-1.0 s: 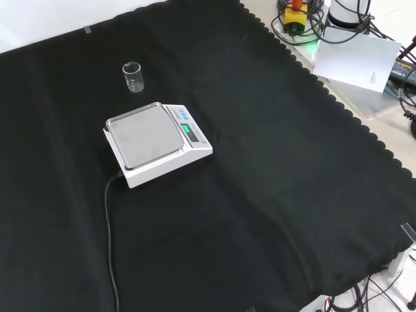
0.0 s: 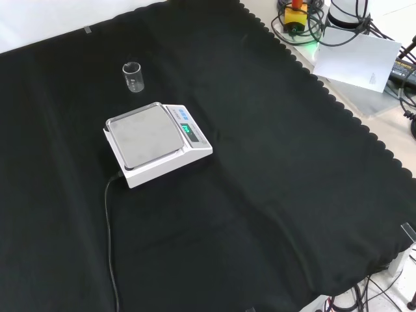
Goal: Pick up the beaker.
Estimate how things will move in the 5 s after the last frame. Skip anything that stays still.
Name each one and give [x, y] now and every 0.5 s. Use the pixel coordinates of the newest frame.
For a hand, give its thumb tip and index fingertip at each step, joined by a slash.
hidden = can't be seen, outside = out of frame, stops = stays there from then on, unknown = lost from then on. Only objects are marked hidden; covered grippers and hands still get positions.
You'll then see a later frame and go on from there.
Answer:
five-fingered robot hand: outside outside [178, 14]/[140, 8] [164, 20]/[127, 16] [156, 26]/[119, 23] [147, 38]/[111, 35] [141, 50]/[107, 48] [141, 58]/[106, 55] [143, 64]/[107, 60] [146, 70]/[108, 65] [145, 74]/[109, 70]

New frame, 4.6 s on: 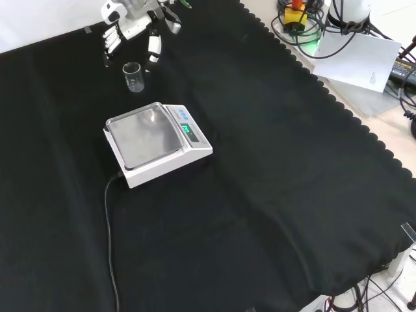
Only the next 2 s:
five-fingered robot hand: [146, 71]/[108, 66] [145, 75]/[109, 72] [144, 79]/[110, 77] [141, 79]/[118, 81] [138, 73]/[119, 75]

